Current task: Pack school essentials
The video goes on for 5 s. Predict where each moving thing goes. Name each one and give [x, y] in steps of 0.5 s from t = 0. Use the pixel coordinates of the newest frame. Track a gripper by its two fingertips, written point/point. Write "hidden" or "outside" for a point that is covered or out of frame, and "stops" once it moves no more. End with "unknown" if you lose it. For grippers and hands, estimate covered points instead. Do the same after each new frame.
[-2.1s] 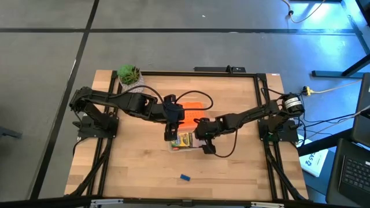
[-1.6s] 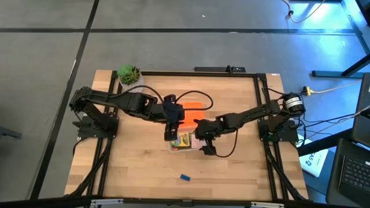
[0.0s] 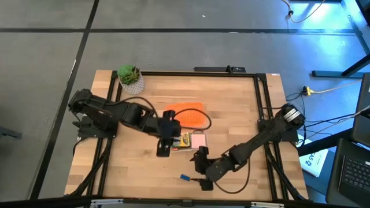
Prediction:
small blue sharpener: [185, 177] [185, 177] [185, 177] [185, 177] [185, 176] [185, 174] [185, 173] [190, 160] [194, 149] [197, 144] [199, 142]
robot's left gripper: [180, 136]/[180, 141] [174, 150]/[174, 154] [174, 149]/[173, 154] [174, 149]/[173, 154] [174, 149]/[173, 154] [174, 149]/[173, 154] [174, 149]/[173, 154] [174, 149]/[174, 154] [174, 150]/[174, 155] [174, 150]/[174, 154] [176, 145]/[175, 150]
robot's right gripper: [191, 178]/[190, 161] [186, 183]/[186, 166] [186, 183]/[185, 167] [187, 180]/[186, 168] [187, 177]/[186, 170] [187, 176]/[186, 172] [187, 175]/[187, 171] [191, 167]/[191, 164] [199, 145]/[199, 141] stops

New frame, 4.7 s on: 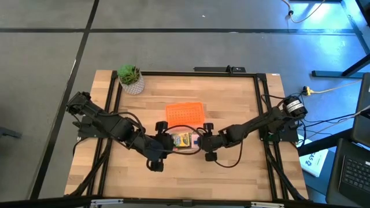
robot's left gripper: [175, 147]/[175, 151] [176, 145]/[175, 150] [173, 140]/[173, 145] [166, 129]/[168, 132] [156, 123]/[159, 126] [159, 117]/[160, 119] [160, 114]/[162, 116] [168, 128]/[168, 131] [168, 136]/[168, 140] stops
robot's right gripper: [200, 143]/[200, 140] [200, 144]/[199, 140] [203, 143]/[203, 137] [207, 127]/[207, 126] [208, 111]/[208, 111] [209, 108]/[209, 108] [207, 105]/[207, 105] [206, 106]/[206, 106] [205, 106]/[205, 106] [202, 107]/[202, 107] [202, 107]/[202, 107]

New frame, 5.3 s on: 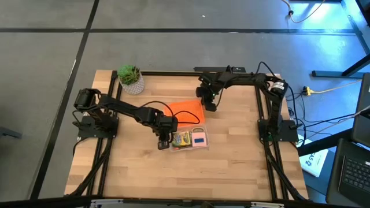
clear plastic case with orange lid: [186, 125] [186, 125] [187, 125] [187, 125] [187, 125] [187, 128] [187, 132] [185, 135] stops
robot's left gripper: [168, 136]/[168, 140] [168, 136]/[168, 139] [168, 134]/[168, 137] [168, 133]/[168, 136] [168, 132]/[168, 136] [168, 134]/[169, 137] [167, 131]/[167, 134] [163, 127]/[164, 130] [165, 132]/[166, 135] [171, 138]/[171, 142] [171, 140]/[171, 143]
robot's right gripper: [200, 106]/[200, 106] [201, 105]/[201, 105] [202, 104]/[202, 104] [202, 106]/[202, 106] [202, 108]/[202, 108] [202, 110]/[202, 110] [202, 113]/[202, 113] [201, 125]/[201, 125] [198, 134]/[198, 134] [197, 137]/[197, 137] [197, 138]/[197, 138]

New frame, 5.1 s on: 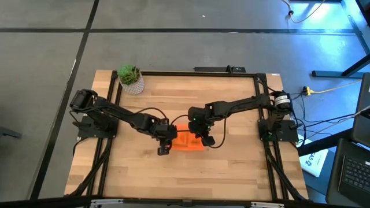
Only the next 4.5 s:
robot's left gripper: [171, 140]/[171, 143] [166, 133]/[166, 133] [154, 118]/[154, 118] [145, 111]/[145, 111] [134, 104]/[134, 104] [133, 103]/[133, 103] [135, 104]/[135, 104] [144, 111]/[144, 111] stops
robot's right gripper: [197, 138]/[197, 138] [201, 125]/[201, 125] [216, 112]/[216, 112] [225, 107]/[225, 107] [232, 107]/[232, 107] [238, 107]/[238, 107] [236, 107]/[236, 107] [234, 109]/[234, 109] stops

